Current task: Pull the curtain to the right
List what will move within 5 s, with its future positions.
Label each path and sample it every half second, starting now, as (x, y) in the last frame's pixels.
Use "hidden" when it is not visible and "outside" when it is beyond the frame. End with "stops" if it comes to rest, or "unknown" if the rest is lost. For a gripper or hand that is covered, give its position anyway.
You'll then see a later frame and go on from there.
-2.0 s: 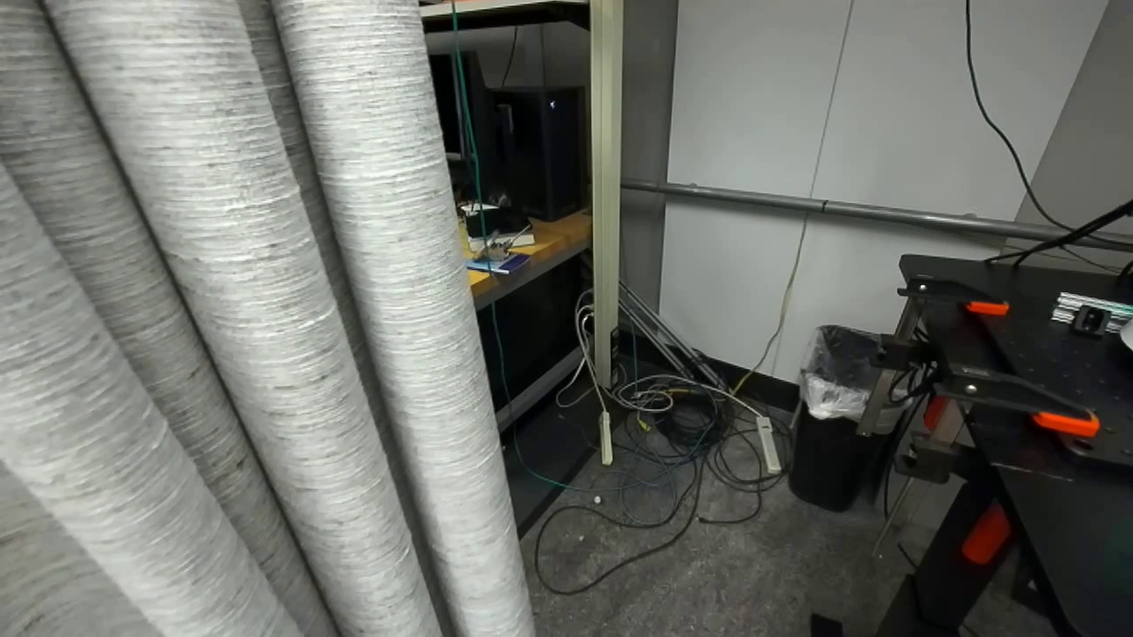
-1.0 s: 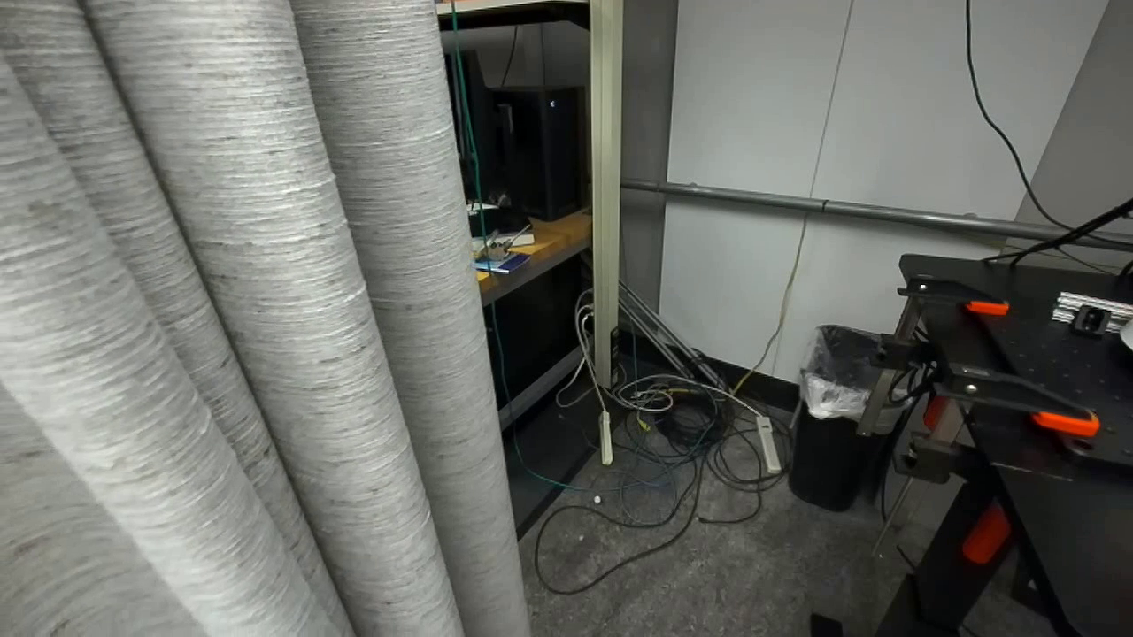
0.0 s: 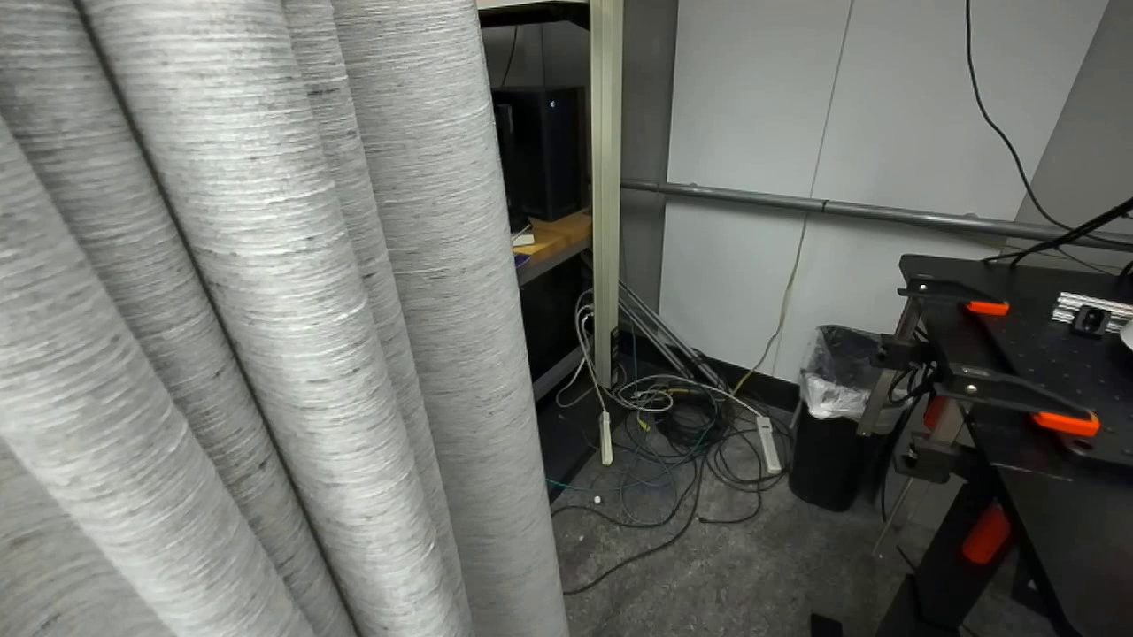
gray textured curtain: (264, 324) (263, 324) (262, 324) (260, 324) (259, 324) (258, 324) (259, 324) (260, 324) (265, 322) (280, 318) (317, 313)

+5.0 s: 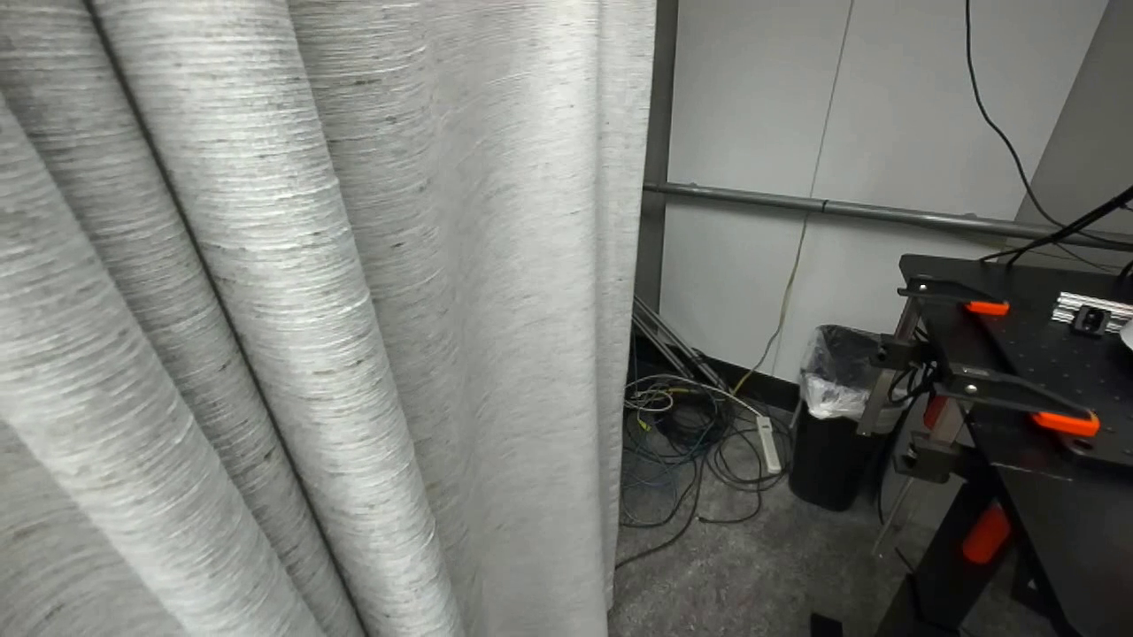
gray textured curtain: (317, 313) (356, 308) (381, 303) (374, 313) (363, 313) (350, 312) stops

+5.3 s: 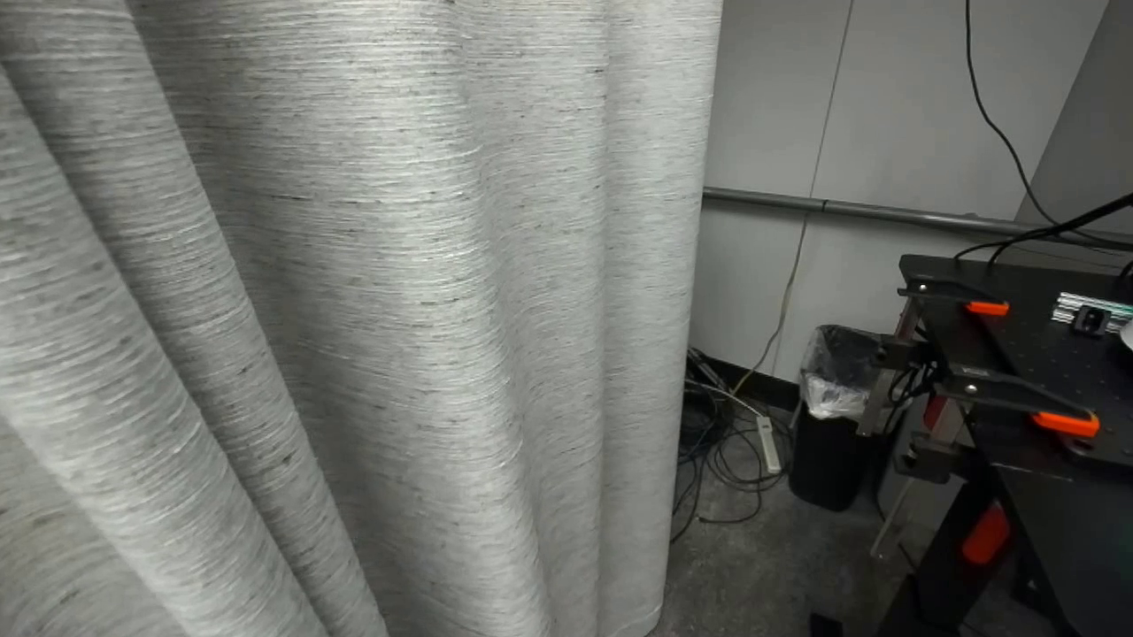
gray textured curtain: (345, 311) (358, 313) (366, 313) (368, 312) (358, 313) (353, 313) (359, 311) (363, 309) stops

